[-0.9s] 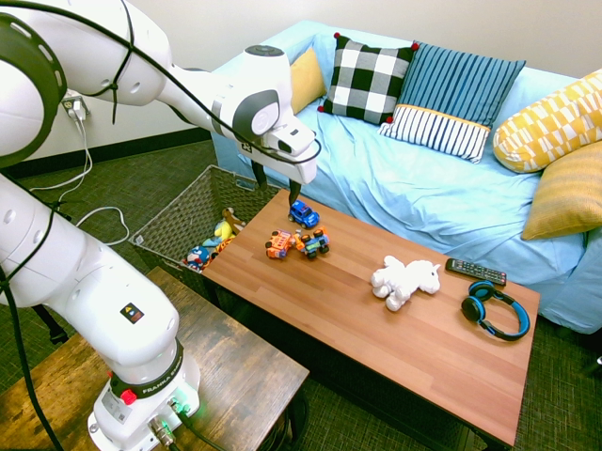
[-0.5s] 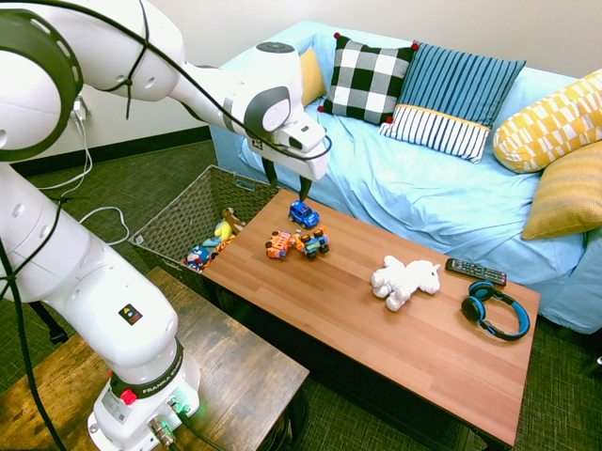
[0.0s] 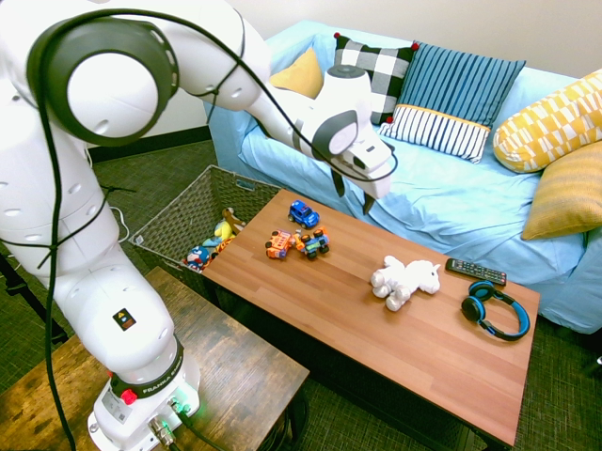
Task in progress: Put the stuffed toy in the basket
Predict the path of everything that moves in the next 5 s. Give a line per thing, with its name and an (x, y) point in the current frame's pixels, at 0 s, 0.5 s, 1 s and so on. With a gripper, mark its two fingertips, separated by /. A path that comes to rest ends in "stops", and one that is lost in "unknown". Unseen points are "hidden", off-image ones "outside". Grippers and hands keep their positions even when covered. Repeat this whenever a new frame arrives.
white stuffed unicorn: (404, 281) (404, 281) (404, 281) (404, 281) (404, 279) (402, 268) (380, 224) (331, 172) (290, 156) (244, 166) (229, 182)
gripper: (368, 213)/(346, 196) (409, 248)/(390, 229) (424, 275)/(408, 255) (421, 292)/(406, 272) (418, 292)/(405, 274) (414, 279)/(406, 269) (409, 218)/(406, 215) (354, 175)/(351, 172) (299, 150)/(296, 148) (250, 163)/(247, 162) (234, 180)/(231, 179)

